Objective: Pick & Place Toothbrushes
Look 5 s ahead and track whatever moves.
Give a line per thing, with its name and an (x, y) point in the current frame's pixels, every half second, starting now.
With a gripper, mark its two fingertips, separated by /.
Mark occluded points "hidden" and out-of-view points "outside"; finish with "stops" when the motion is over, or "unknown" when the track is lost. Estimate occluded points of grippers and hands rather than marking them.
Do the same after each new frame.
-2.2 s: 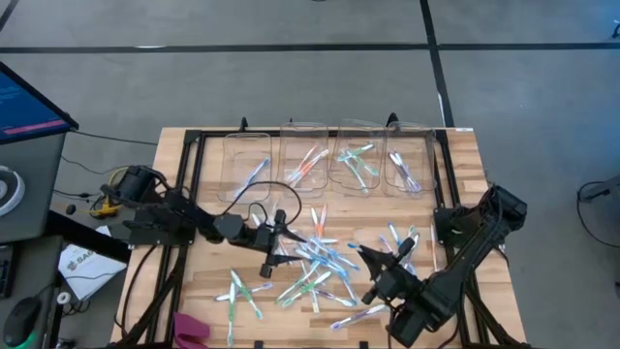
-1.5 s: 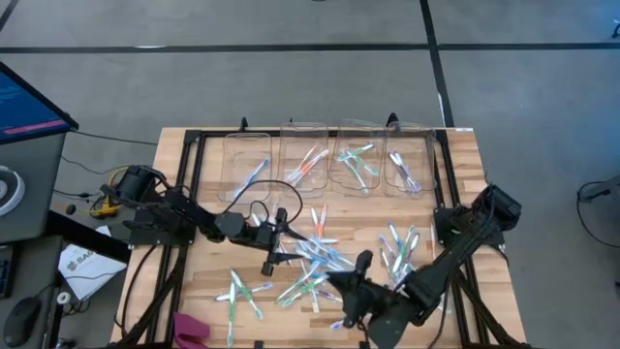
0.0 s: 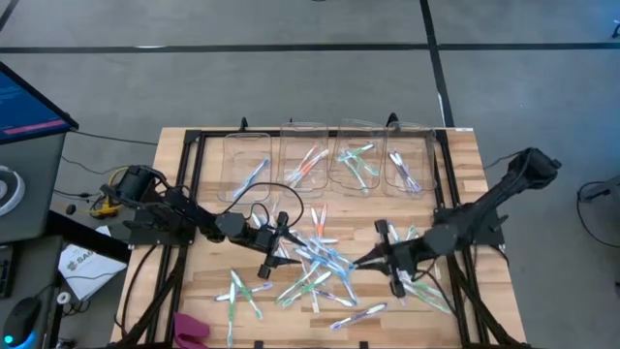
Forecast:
blue toothbrush: (356, 266) (346, 271) (335, 273) (330, 269) (324, 261) (322, 256) (320, 253) (321, 252) (325, 256) (321, 256) (298, 222)
robot's left gripper: (307, 248)/(302, 263) (308, 246)/(303, 261) (320, 257)/(315, 272) (331, 255)/(326, 270) (338, 251)/(333, 267) (338, 253)/(334, 268) (336, 260)/(336, 262) (336, 261)/(336, 262) (336, 263)/(335, 265) (332, 262)/(331, 263) (308, 222)/(308, 223)
robot's right gripper: (355, 269)/(355, 268) (341, 276)/(341, 275) (338, 282)/(338, 281) (335, 275)/(334, 274) (325, 265)/(325, 264) (322, 257)/(322, 256) (322, 260)/(321, 256) (323, 264)/(319, 247) (337, 254)/(335, 231) (360, 264)/(364, 242) (352, 262)/(359, 242)

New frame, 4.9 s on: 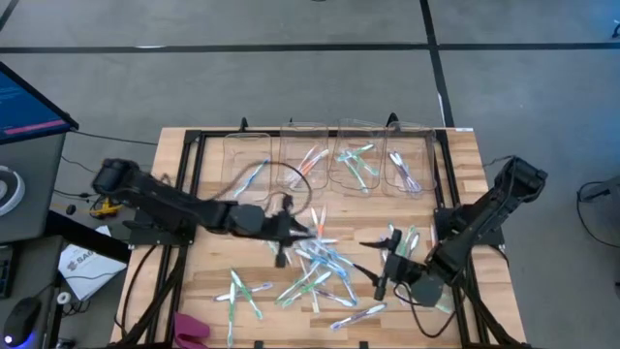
blue toothbrush: (306, 233) (267, 180) (248, 171) (243, 175) (244, 176) (246, 178) stops
robot's left gripper: (316, 233)/(316, 235) (275, 176)/(275, 177) (252, 158)/(253, 159) (249, 165)/(251, 167) (248, 163)/(251, 167) (246, 161)/(251, 167) (252, 170)/(259, 179) (262, 178)/(267, 189) stops
robot's right gripper: (353, 264)/(360, 244) (349, 258)/(356, 239) (348, 257)/(355, 238) (349, 255)/(356, 236) (349, 255)/(356, 236) (349, 259)/(355, 240) (355, 273)/(358, 254) (368, 282)/(372, 266) (384, 263)/(393, 249) (407, 252)/(422, 243) (420, 255)/(436, 248)

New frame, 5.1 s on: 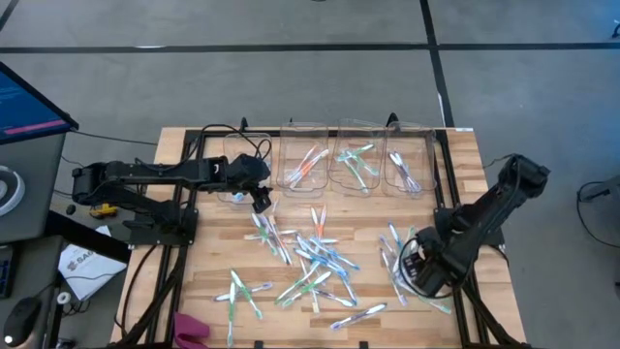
purple toothbrush: (409, 254) hidden hidden hidden hidden hidden hidden (400, 238) (395, 216) (405, 179) (410, 162)
robot's left gripper: (266, 179)/(272, 189) (267, 179)/(272, 189) (265, 183)/(270, 193) (265, 186)/(270, 196) (267, 180)/(272, 189) (266, 181)/(270, 191) (270, 195)/(272, 206) (271, 207)/(272, 218) stops
robot's right gripper: (419, 258)/(435, 252) (412, 252)/(429, 248) (405, 254)/(422, 250) (405, 252)/(421, 249) (409, 251)/(413, 250) (412, 247)/(412, 247) (414, 247)/(415, 247) (401, 242)/(402, 241) (396, 222)/(396, 222) (405, 182)/(406, 181) (417, 156)/(418, 156)

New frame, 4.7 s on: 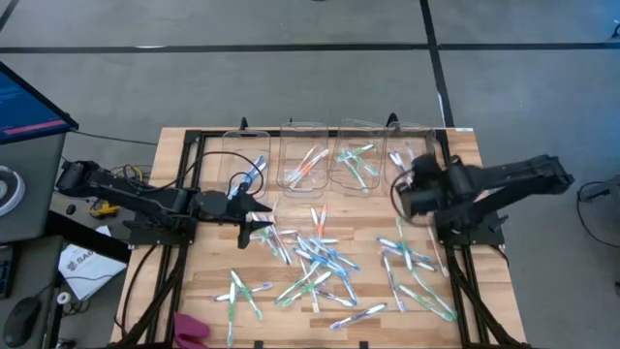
purple toothbrush: (413, 160) (408, 163) (403, 166) (399, 169) (396, 170) stops
robot's right gripper: (417, 167)/(418, 166) (414, 153)/(415, 152) (409, 153)/(409, 153) (407, 153)/(407, 153) (402, 159)/(405, 158) (403, 161)/(410, 157) (387, 199)/(391, 193) (364, 258)/(364, 250) (349, 267)/(349, 259) stops

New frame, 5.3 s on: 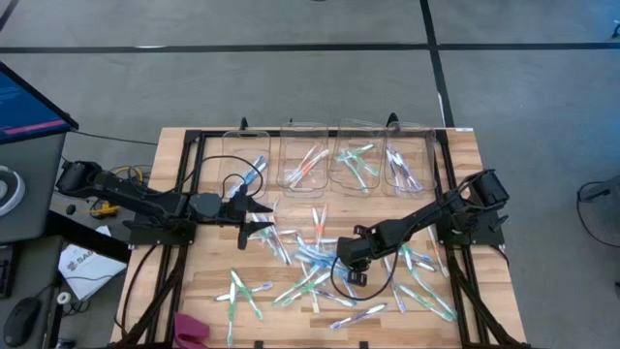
blue toothbrush: (338, 256) (336, 253) (343, 236) (334, 251) (320, 258) (313, 255) (311, 254) (312, 255) (313, 256) (315, 257) (303, 238)
robot's left gripper: (273, 212)/(274, 223) (273, 212)/(274, 223) (275, 217)/(274, 229) (288, 230)/(286, 243) (301, 237)/(298, 251) (311, 248)/(307, 263) (320, 255)/(316, 269) (320, 259)/(319, 263) (320, 260)/(320, 261) (320, 261)/(320, 262) (309, 238)/(309, 239)
robot's right gripper: (349, 262)/(349, 261) (351, 255)/(351, 254) (354, 233)/(354, 233) (343, 255)/(343, 254) (324, 262)/(324, 261) (318, 260)/(318, 259) (317, 256)/(317, 255) (317, 258)/(317, 256) (321, 262)/(321, 252) (331, 255)/(332, 238) (347, 256)/(349, 240)

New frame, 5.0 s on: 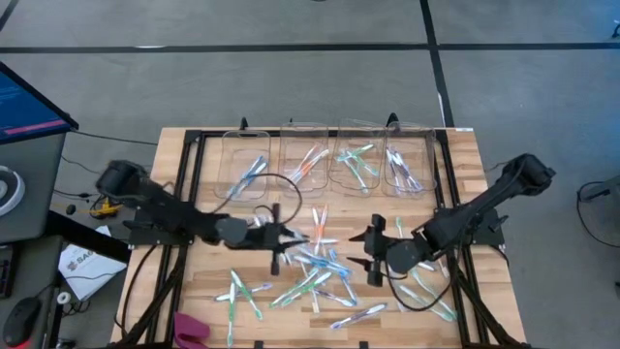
blue toothbrush: (303, 238) (265, 204) (249, 184) (238, 160) (236, 168) (239, 170) (244, 170) (249, 170) stops
robot's left gripper: (309, 238)/(309, 239) (272, 205)/(272, 205) (254, 189)/(254, 190) (238, 169)/(238, 169) (237, 161)/(238, 162) (240, 168)/(241, 170) (237, 165)/(243, 170) (238, 164)/(245, 172) (233, 155)/(241, 163) (252, 172)/(257, 180) (268, 223)/(266, 235)
robot's right gripper: (347, 256)/(349, 240) (345, 252)/(348, 235) (346, 252)/(349, 236) (346, 252)/(349, 235) (346, 250)/(349, 234) (346, 249)/(349, 233) (346, 249)/(349, 233) (343, 250)/(346, 233) (344, 250)/(346, 233) (344, 249)/(347, 233) (362, 260)/(365, 245)

